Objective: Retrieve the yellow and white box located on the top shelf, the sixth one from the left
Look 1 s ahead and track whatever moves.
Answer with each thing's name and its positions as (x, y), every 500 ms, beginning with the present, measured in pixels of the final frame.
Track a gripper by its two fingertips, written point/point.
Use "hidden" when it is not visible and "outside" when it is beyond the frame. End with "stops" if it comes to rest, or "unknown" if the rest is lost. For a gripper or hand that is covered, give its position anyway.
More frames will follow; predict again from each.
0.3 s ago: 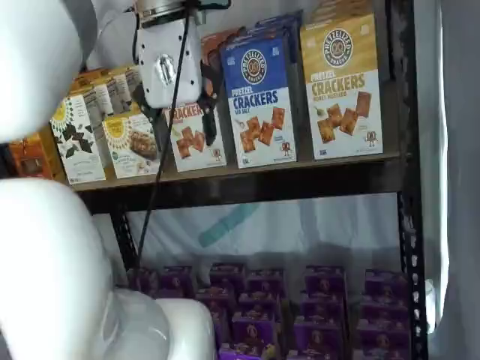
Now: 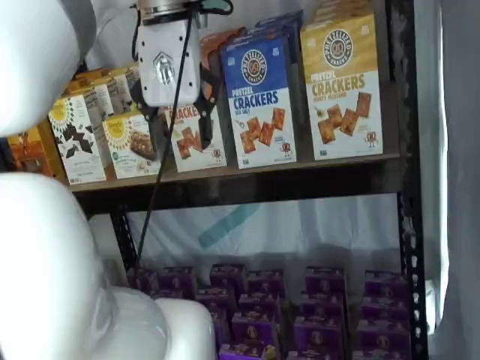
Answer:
robot gripper: (160, 156)/(205, 148) (169, 151)/(216, 142) (195, 141)/(241, 128)

